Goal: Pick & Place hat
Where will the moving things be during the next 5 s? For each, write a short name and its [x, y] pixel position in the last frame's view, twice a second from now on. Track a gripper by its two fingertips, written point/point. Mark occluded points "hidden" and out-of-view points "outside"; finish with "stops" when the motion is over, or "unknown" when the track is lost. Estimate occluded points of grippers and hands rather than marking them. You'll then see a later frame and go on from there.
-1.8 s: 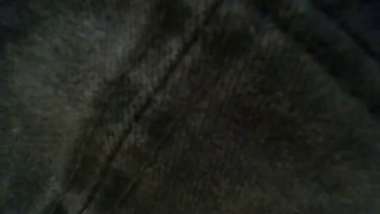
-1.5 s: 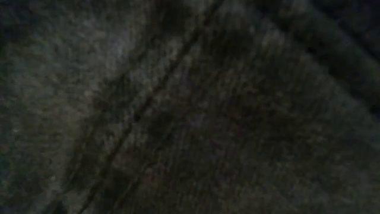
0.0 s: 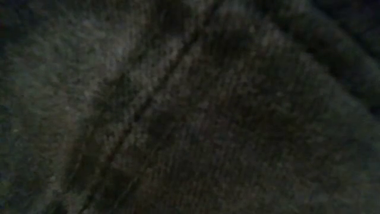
olive gray baseball cap: [190, 107] [190, 107] [190, 107] [190, 107] [189, 114] [207, 96] [217, 41] [204, 6] [173, 10] [145, 30] [143, 35]
left gripper: outside outside outside outside outside [84, 38]/[82, 35] [84, 37]/[82, 34] [85, 33]/[83, 29] [86, 30]/[84, 27] [87, 38]/[85, 34] [88, 34]/[85, 31]
right gripper: outside outside outside outside outside [321, 89]/[315, 90] [301, 48]/[297, 50] [255, 11]/[256, 13] [203, 2]/[206, 4] [177, 23]/[179, 24] [173, 26]/[176, 27]

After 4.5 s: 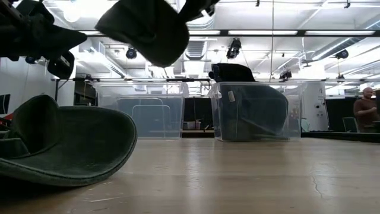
olive gray baseball cap: [145, 30] [143, 35] [142, 40] [141, 45] [142, 57] [144, 69] [146, 80] [144, 94] [144, 107] [144, 117] [144, 117]
left gripper: [87, 38]/[85, 34] [88, 34]/[85, 31] [88, 30]/[86, 27] [88, 26]/[87, 23] [90, 29]/[89, 25] [92, 33]/[91, 27] [94, 36]/[93, 29] stops
right gripper: [177, 23]/[179, 24] [173, 26]/[176, 27] [170, 29]/[172, 30] [166, 32]/[169, 33] [166, 43]/[168, 44] [166, 54]/[168, 55] [166, 65]/[168, 66] [165, 77]/[168, 78] [162, 74]/[165, 73] [155, 59]/[159, 58] [145, 41]/[148, 50]

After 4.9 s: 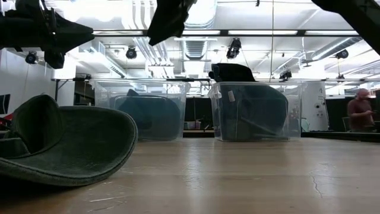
dark green baseball cap: [59, 143] [59, 143] [59, 143] [59, 143] [59, 143] [59, 143] [59, 143] [59, 143] [59, 143] [61, 130] [81, 96]
right gripper: [147, 37]/[150, 45] [135, 57]/[141, 67] [123, 76]/[132, 89] [99, 90]/[111, 105] [88, 98]/[103, 113] [76, 107]/[95, 120] [82, 115]/[99, 125] [84, 120]/[100, 128] [85, 123]/[96, 128] [94, 114]/[101, 116] [113, 82]/[119, 84]

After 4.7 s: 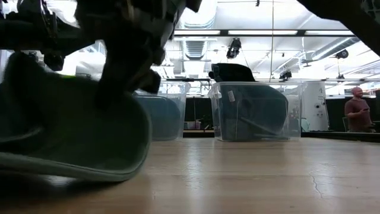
dark green baseball cap: [62, 122] [93, 79] [124, 36] [140, 35] [148, 58] [147, 76] [143, 92] [137, 97] [137, 102] stops
left gripper: [95, 42]/[93, 34] [95, 42]/[93, 35] [95, 42]/[93, 35] [95, 42]/[93, 35] [95, 41]/[93, 33] [94, 32]/[91, 25] [94, 30]/[91, 23] [94, 31]/[91, 24] [94, 33]/[91, 26] [94, 36]/[92, 29] [93, 36]/[92, 32]
right gripper: [100, 108]/[106, 109] [122, 65]/[127, 66] [145, 22]/[149, 23] [158, 25]/[161, 26] [171, 46]/[174, 47] [173, 61]/[176, 62] [170, 74]/[173, 75] [161, 74]/[165, 75] [151, 59]/[156, 59] [144, 45]/[148, 48] [163, 10]/[168, 11]

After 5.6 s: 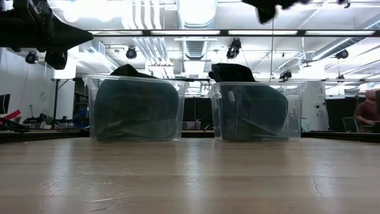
left gripper: [93, 38]/[91, 34] [94, 41]/[92, 37] [95, 52]/[93, 49] stops
right gripper: [242, 1]/[245, 2] [281, 24]/[283, 28] [297, 46]/[298, 50] [301, 61]/[302, 65] stops

